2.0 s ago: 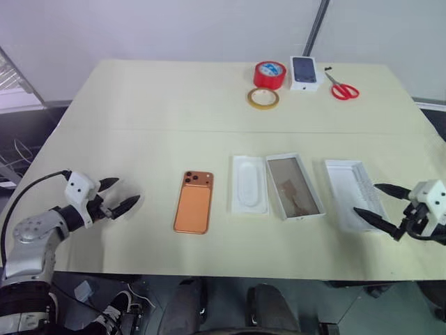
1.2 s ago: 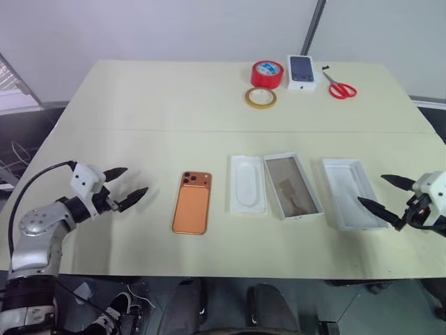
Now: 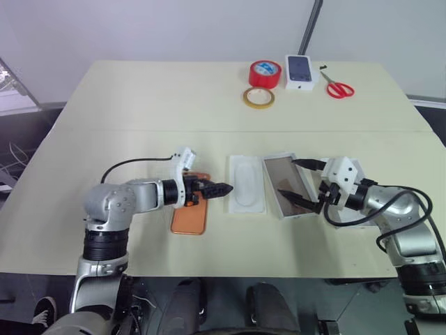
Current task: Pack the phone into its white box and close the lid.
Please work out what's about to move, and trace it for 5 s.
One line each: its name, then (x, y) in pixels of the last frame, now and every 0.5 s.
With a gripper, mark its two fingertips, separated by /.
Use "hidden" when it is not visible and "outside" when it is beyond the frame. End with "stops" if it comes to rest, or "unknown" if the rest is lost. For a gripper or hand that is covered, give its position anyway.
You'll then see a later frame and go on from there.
white insert tray: (248, 184) (248, 184) (253, 184) (247, 172) (243, 158) (247, 149) (251, 163) (254, 175) (249, 175) (238, 177) (244, 179)
white box base with brown interior: (294, 186) (294, 186) (294, 186) (294, 186) (295, 184) (251, 178) (252, 178) (252, 177) (249, 177) (238, 179) (244, 181)
left gripper: (233, 188)/(231, 189) (251, 188)/(246, 190) (237, 192)/(235, 193) (232, 181)/(231, 183) (229, 169)/(227, 170) (232, 160)/(230, 162) (238, 167)/(236, 169) (242, 168)/(240, 170) (195, 156)/(210, 163) (187, 153)/(201, 159) (178, 171)/(183, 175)
right gripper: (291, 161)/(277, 190) (289, 153)/(273, 181) (289, 154)/(273, 183) (293, 199)/(291, 234) (285, 211)/(282, 215) (242, 195)/(241, 214) (263, 173)/(258, 189) (272, 155)/(264, 169) (243, 174)/(243, 176) (226, 188)/(226, 190) (233, 184)/(233, 185)

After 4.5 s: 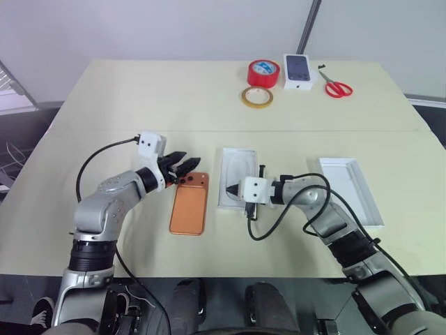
orange phone: (192, 202) (192, 202) (192, 202) (192, 202) (190, 203) (190, 200) (190, 198) (186, 196) (188, 194) (199, 166) (214, 159)
white insert tray: (238, 177) (244, 179) (250, 182) (250, 182) (250, 182) (250, 182) (250, 182) (250, 182) (250, 182) (246, 178) (233, 170)
white box base with brown interior: (238, 179) (244, 181) (250, 184) (250, 184) (250, 184) (250, 184) (250, 184) (250, 184) (250, 184) (246, 180) (233, 172)
left gripper: (187, 153)/(201, 159) (178, 171)/(183, 175) (170, 188)/(166, 191) (174, 200)/(172, 202) (186, 199)/(180, 202) (201, 200)/(193, 202) (196, 199)/(191, 202) (191, 196)/(187, 199) (193, 194)/(189, 197) (204, 167)/(200, 170) (219, 160)/(214, 163)
right gripper: (226, 188)/(226, 190) (233, 184)/(233, 185) (240, 179)/(240, 181) (213, 195)/(213, 197) (208, 195)/(208, 197) (207, 195)/(207, 197) (212, 192)/(212, 198) (232, 185)/(229, 203) (250, 202)/(251, 216) (247, 205)/(247, 210) (237, 186)/(234, 198)

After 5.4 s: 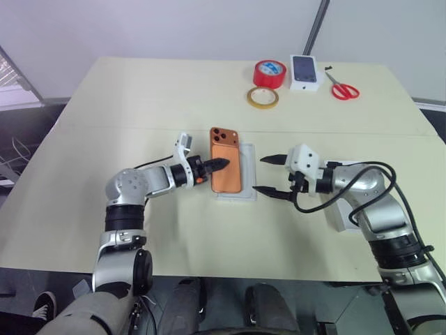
orange phone: (225, 160) (238, 167) (237, 169) (237, 170) (252, 173) (273, 182) (280, 187) (287, 192) stops
white insert tray: (236, 171) (236, 171) (236, 171) (237, 171) (252, 174) (274, 182) (281, 187) (288, 192) stops
white box base with brown interior: (236, 172) (236, 172) (236, 172) (237, 172) (252, 175) (274, 184) (281, 189) (288, 194) stops
left gripper: (230, 161)/(226, 165) (249, 162)/(243, 165) (230, 157)/(226, 160) (211, 161)/(208, 164) (228, 174)/(226, 176) (250, 179)/(250, 182) (249, 168)/(254, 176) (248, 157)/(258, 169) (217, 167)/(225, 194) (208, 175)/(212, 209) (208, 178)/(213, 212)
right gripper: (260, 160)/(252, 187) (259, 165)/(252, 193) (259, 162)/(251, 188) (261, 162)/(257, 174) (272, 172)/(272, 174) (295, 177)/(293, 182) (310, 168)/(303, 179) (325, 158)/(314, 175) (337, 184)/(320, 192) (329, 198)/(321, 199) (326, 202)/(322, 203)

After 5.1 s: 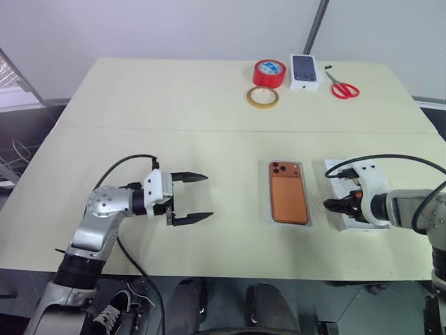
white box lid with phone picture: (357, 196) (352, 186) (325, 171) (273, 173) (245, 172) (266, 181) (283, 191) (285, 191) (291, 191) stops
left gripper: (208, 178)/(214, 213) (210, 172)/(218, 206) (214, 167)/(221, 194) (221, 165)/(225, 176) (233, 168)/(234, 170) (256, 180)/(256, 181) (284, 183)/(284, 185) (248, 179)/(248, 180) (266, 180)/(266, 181) (267, 177)/(267, 178) (269, 175)/(269, 177)
right gripper: (326, 203)/(323, 203) (329, 192)/(326, 192) (308, 176)/(305, 176) (267, 179)/(263, 177) (245, 180)/(240, 177) (268, 181)/(263, 179) (322, 172)/(318, 168) (305, 174)/(303, 175) (311, 174)/(309, 175) stops

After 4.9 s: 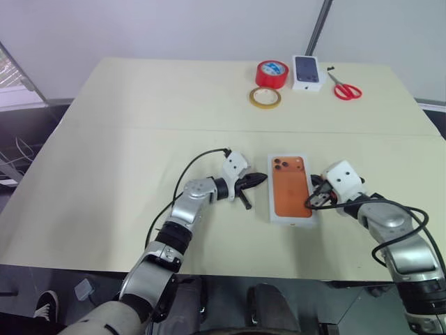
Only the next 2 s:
left gripper: (268, 175)/(268, 177) (272, 174)/(272, 177) (271, 175)/(271, 177) (287, 155)/(288, 158) (280, 170)/(283, 178)
right gripper: (311, 176)/(310, 178) (314, 175)/(313, 177) (312, 175)/(311, 177) (303, 171)/(300, 174) (299, 183)/(291, 193)

